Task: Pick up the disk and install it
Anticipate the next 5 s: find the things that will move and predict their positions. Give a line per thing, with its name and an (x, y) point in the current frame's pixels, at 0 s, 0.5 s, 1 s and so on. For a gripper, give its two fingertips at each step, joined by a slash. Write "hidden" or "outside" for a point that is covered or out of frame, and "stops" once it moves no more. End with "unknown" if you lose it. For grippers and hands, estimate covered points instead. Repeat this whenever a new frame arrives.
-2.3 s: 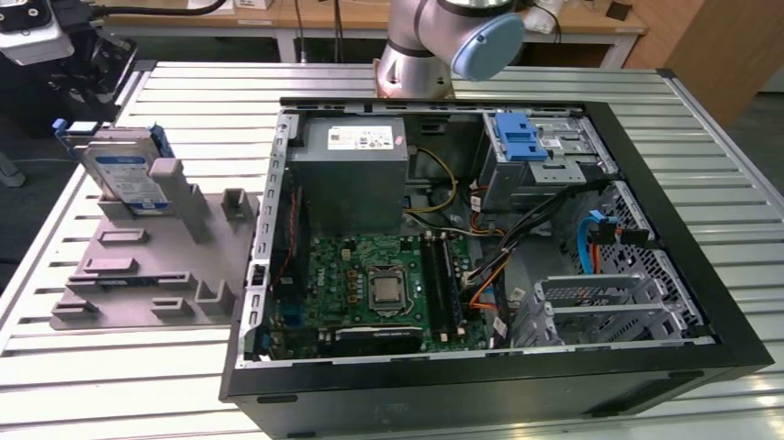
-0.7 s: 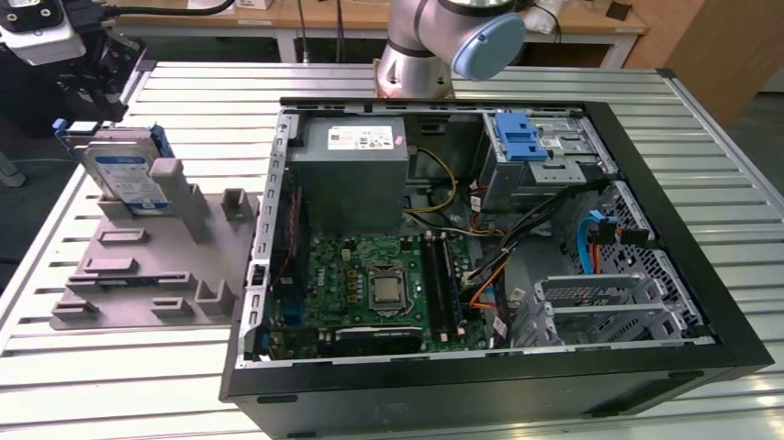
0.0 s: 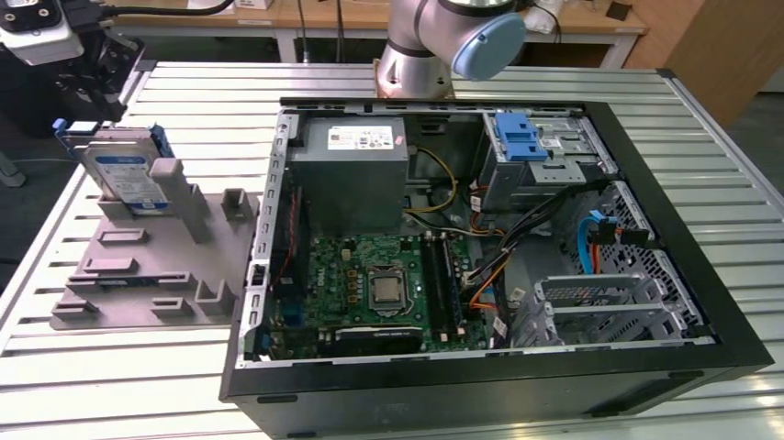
gripper: (119, 115)/(118, 115) (118, 115)/(117, 115) (117, 115)/(117, 115) (116, 115)/(116, 115) (108, 115)/(107, 115) (106, 115)/(105, 115) (103, 115)/(103, 115) (101, 115)/(101, 115) (99, 115)/(99, 115) stops

